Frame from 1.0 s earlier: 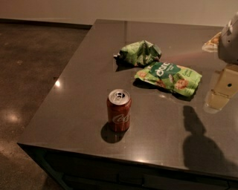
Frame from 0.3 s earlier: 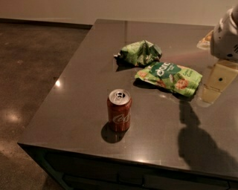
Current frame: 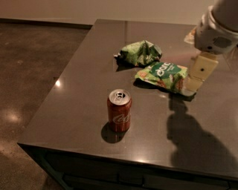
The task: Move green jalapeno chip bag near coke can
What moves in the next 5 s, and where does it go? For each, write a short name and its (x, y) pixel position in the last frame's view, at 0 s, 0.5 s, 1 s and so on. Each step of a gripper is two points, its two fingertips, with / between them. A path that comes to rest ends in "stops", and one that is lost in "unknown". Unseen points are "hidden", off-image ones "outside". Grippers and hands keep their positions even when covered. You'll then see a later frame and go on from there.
crumpled green jalapeno chip bag: (139, 54) (139, 54) (139, 54) (139, 54) (139, 54) (139, 53) (139, 51) (138, 51) (139, 52) (139, 60) (136, 71)
robot gripper: (187, 94)/(185, 40) (165, 79)/(166, 33) (148, 69)/(151, 29) (141, 67)/(143, 33) (135, 64)/(136, 36) (129, 61)/(131, 41) (127, 55)/(129, 47) (128, 51)/(130, 45) (130, 52)/(131, 47) (128, 61)/(129, 55) (124, 71)/(125, 61)

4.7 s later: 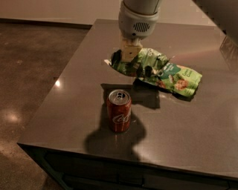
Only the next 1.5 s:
crumpled green jalapeno chip bag: (138, 63) (135, 75) (132, 87) (130, 95)
robot gripper: (127, 64)/(128, 58) (123, 75)/(124, 62) (119, 86)/(119, 66) (116, 93)/(116, 69)

